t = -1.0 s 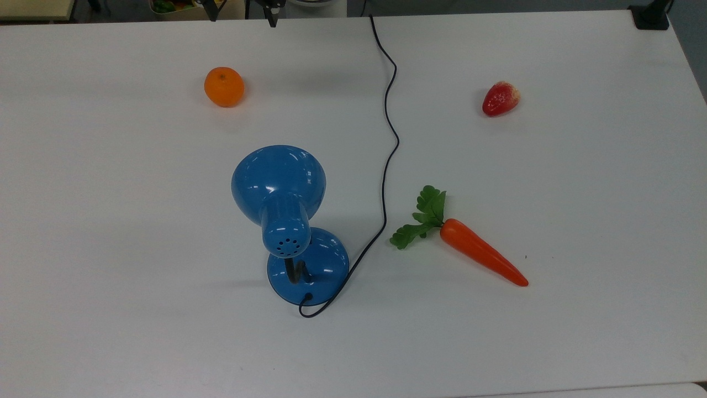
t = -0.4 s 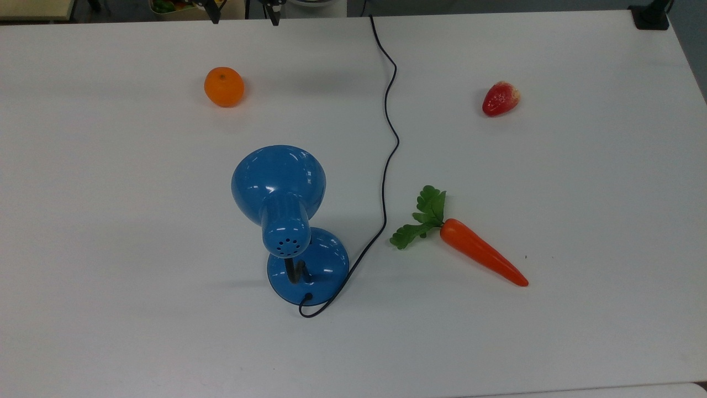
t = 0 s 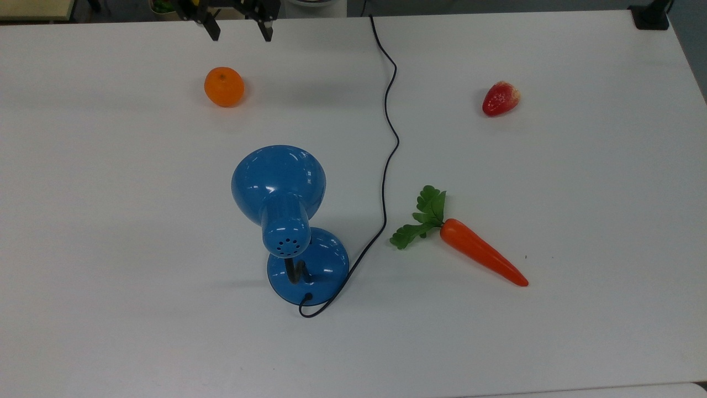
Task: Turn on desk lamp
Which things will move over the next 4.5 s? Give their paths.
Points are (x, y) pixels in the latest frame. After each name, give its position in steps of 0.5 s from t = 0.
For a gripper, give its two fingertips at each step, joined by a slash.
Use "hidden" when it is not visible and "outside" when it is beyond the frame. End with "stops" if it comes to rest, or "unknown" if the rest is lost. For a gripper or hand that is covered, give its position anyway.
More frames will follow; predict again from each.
gripper: (219, 40)/(266, 40) (243, 69)/(244, 69) (264, 134)/(265, 134) (290, 200)/(290, 200) (297, 221)/(297, 221) (300, 232)/(301, 232) (305, 239)/(306, 239) (309, 246)/(309, 246) (312, 248)/(313, 248) (313, 187)/(314, 187)

